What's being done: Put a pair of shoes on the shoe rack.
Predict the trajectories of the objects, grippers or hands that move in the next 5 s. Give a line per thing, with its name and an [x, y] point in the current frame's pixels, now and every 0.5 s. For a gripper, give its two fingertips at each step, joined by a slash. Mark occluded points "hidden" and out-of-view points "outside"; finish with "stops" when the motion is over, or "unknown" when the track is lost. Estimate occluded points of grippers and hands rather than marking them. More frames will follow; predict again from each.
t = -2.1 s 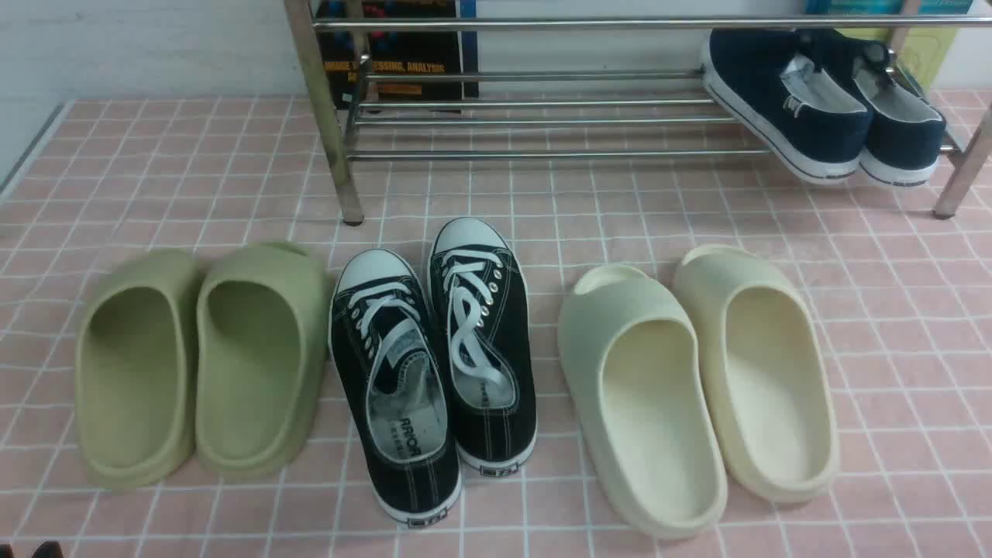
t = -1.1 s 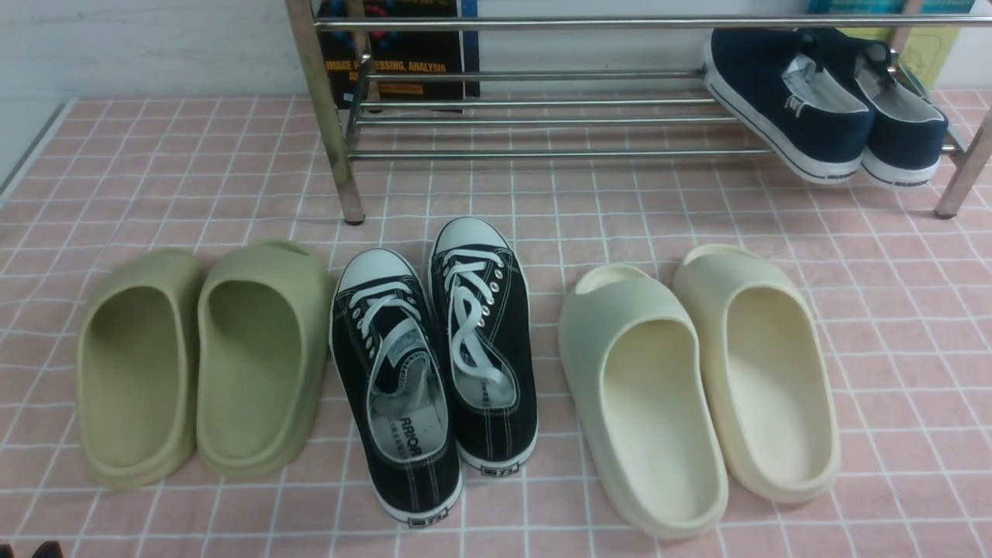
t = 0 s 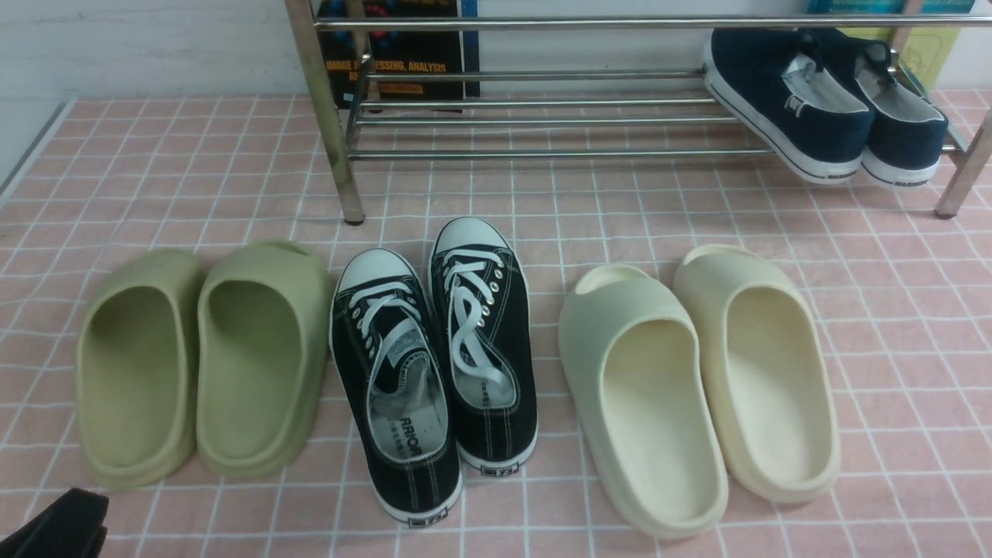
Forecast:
black canvas sneaker: [394, 386] [394, 386] [394, 386] [392, 378] [388, 359] [381, 257] [395, 155] [416, 123] stops
robot's left gripper: [74, 533]/[77, 507] outside [30, 400]/[68, 409] [336, 394]/[421, 407] [384, 404]/[386, 405] [359, 190]/[361, 190] [391, 144]/[393, 143] [417, 110]/[420, 109] [385, 94]/[416, 90] [306, 228]/[364, 227] [447, 373]/[500, 379]

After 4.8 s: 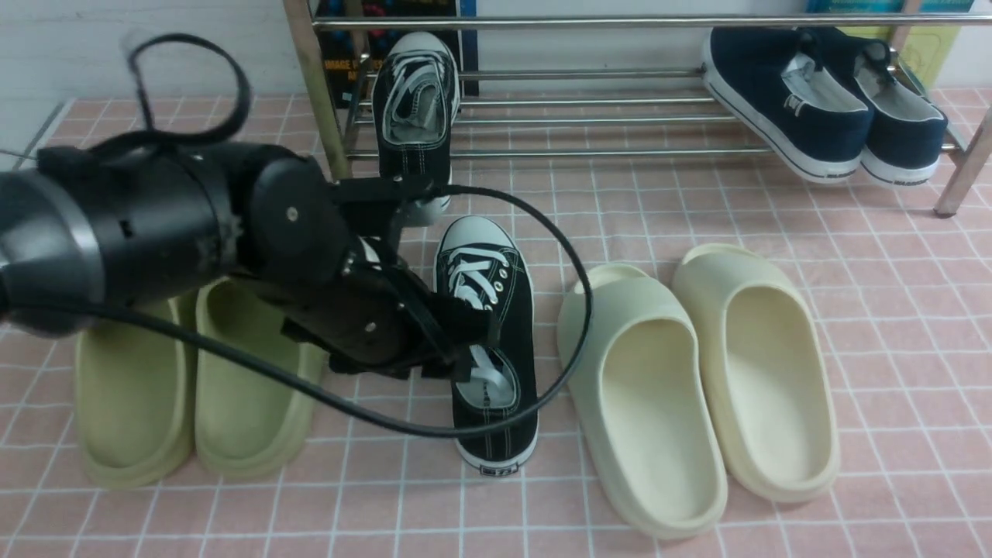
black canvas sneaker: [485, 346] [483, 342] [517, 244] [508, 153] [500, 130] [501, 135] [502, 144] [502, 146] [502, 126] [502, 100] [499, 110]
robot's left gripper: [428, 371]/[482, 377] [467, 390]/[489, 393] [488, 238]/[489, 238] [500, 152]/[502, 151] [513, 116]/[515, 115] [490, 111]/[506, 104] [420, 74]/[459, 71] [488, 289]/[488, 289] [532, 269]/[532, 269] [529, 131]/[530, 131] [511, 150]/[512, 150]

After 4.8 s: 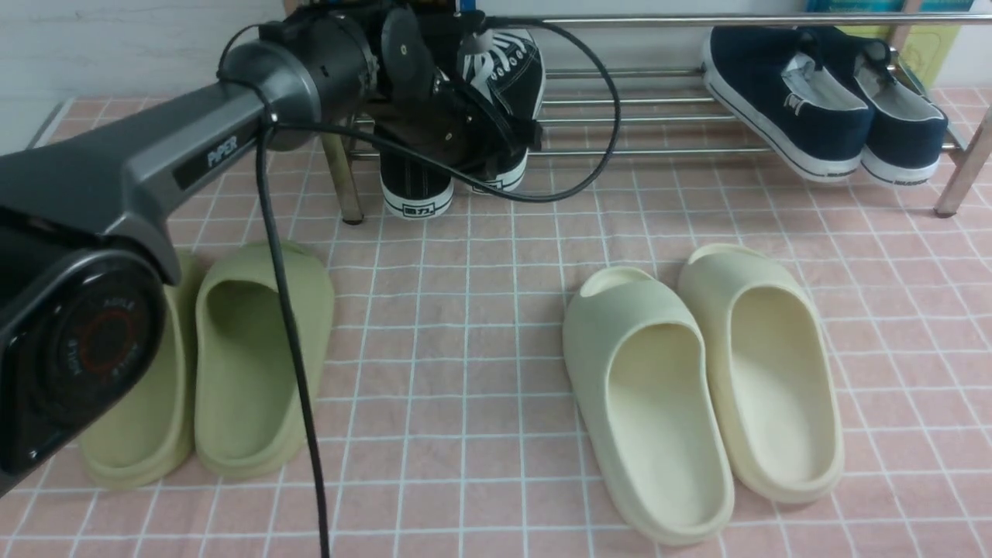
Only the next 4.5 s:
robot's left gripper: [517, 174]/[518, 174] [455, 52]/[457, 53] [140, 54]/[144, 55] outside outside outside outside stops

